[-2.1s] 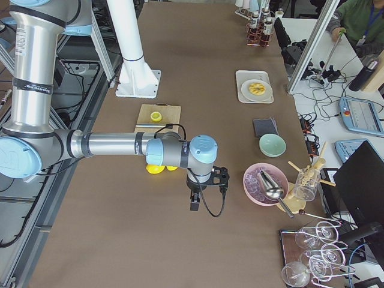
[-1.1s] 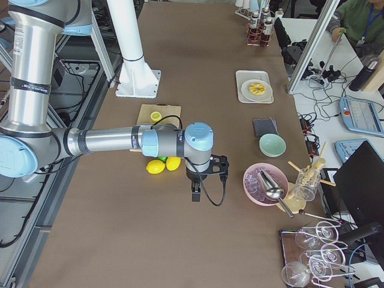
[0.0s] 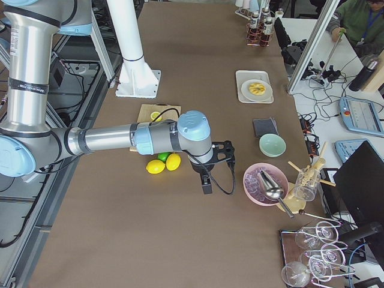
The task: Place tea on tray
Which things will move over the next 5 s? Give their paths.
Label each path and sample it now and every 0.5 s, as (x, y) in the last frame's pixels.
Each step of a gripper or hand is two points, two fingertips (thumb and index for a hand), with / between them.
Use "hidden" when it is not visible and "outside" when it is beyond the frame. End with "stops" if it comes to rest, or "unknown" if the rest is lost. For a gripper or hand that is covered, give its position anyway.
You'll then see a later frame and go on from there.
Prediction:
dark tea bottle with white cap: (253, 28) (253, 28) (253, 28) (253, 28) (253, 28) (253, 28) (253, 28) (253, 28) (255, 21) (257, 13) (251, 14)
robot's left gripper: outside outside outside (244, 4)/(243, 9) (257, 4)/(257, 10) (258, 12)/(258, 17) (256, 13)/(256, 18) (256, 12)/(256, 17) (257, 13)/(257, 15) (261, 0)/(261, 2) outside
robot's right gripper: (206, 169)/(209, 190) (210, 165)/(215, 186) (221, 148)/(227, 167) (223, 141)/(229, 160) stops

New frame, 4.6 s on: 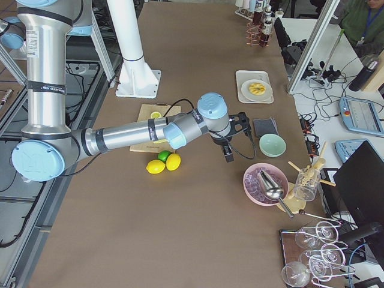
dark tea bottle with white cap: (258, 11) (249, 15) (240, 19) (231, 35) (221, 52) (212, 69) (210, 71) (208, 72) stops
robot's left gripper: outside outside outside/(245, 0) (232, 29)/(230, 31) (216, 53)/(213, 55) (214, 57)/(211, 59) (211, 59)/(208, 61) (209, 60)/(206, 62) (210, 59)/(204, 63) (213, 51)/(204, 56) (221, 37)/(216, 42)
robot's right gripper: (224, 140)/(230, 158) (223, 140)/(229, 158) (223, 135)/(230, 153) (222, 131)/(230, 148) (221, 128)/(230, 145) (222, 126)/(231, 143) (222, 125)/(231, 142) (222, 125)/(231, 142) (222, 125)/(231, 142) (223, 121)/(233, 138) (227, 105)/(237, 120)

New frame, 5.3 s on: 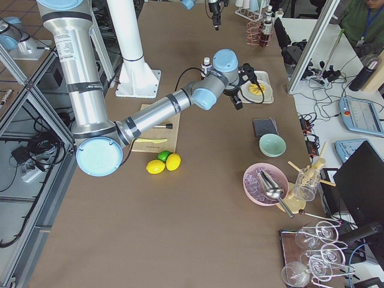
dark tea bottle with white cap: (206, 74) (206, 74) (206, 74) (206, 74) (206, 74) (206, 74) (206, 74) (206, 73) (211, 70) (225, 62) (240, 54)
robot's left gripper: (219, 26)/(217, 31) (219, 4)/(215, 10) outside/(212, 3) outside/(211, 2) outside/(210, 2) outside/(209, 2) outside/(209, 2) outside/(209, 2) outside/(209, 2) outside/(209, 1) outside
robot's right gripper: (229, 91)/(237, 106) (224, 65)/(233, 77) (206, 56)/(215, 65) (197, 55)/(206, 63) (199, 55)/(208, 63) (202, 55)/(211, 62) (204, 57)/(212, 64) (205, 58)/(211, 63) (209, 56)/(212, 58) (222, 43)/(225, 46) (243, 37)/(245, 40)

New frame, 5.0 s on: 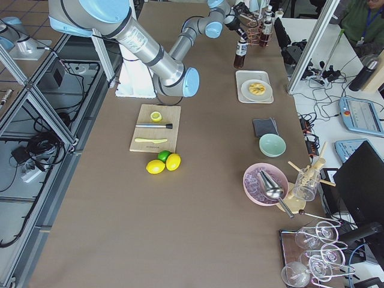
dark tea bottle with white cap: (241, 53) (246, 57) (251, 61) (251, 64) stops
human hand: outside outside outside outside outside outside (346, 23)/(351, 27) (344, 29)/(347, 34) stops
robot's right gripper: (243, 37)/(246, 40) (252, 43)/(254, 45) (254, 46)/(257, 49) (254, 50)/(257, 53) (254, 51)/(256, 54) (252, 43)/(258, 50) (249, 53)/(256, 63) (243, 83)/(246, 94) (222, 137)/(227, 152) (200, 182)/(205, 201) (196, 189)/(200, 209)

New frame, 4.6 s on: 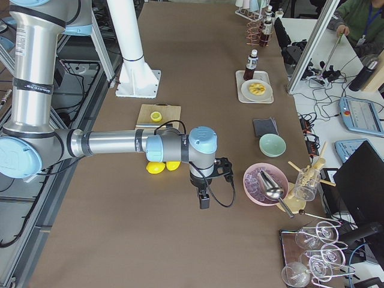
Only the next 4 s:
robot's right gripper: (198, 187)/(203, 206) (195, 188)/(199, 209) (191, 191)/(194, 212) (191, 193)/(194, 215) stops

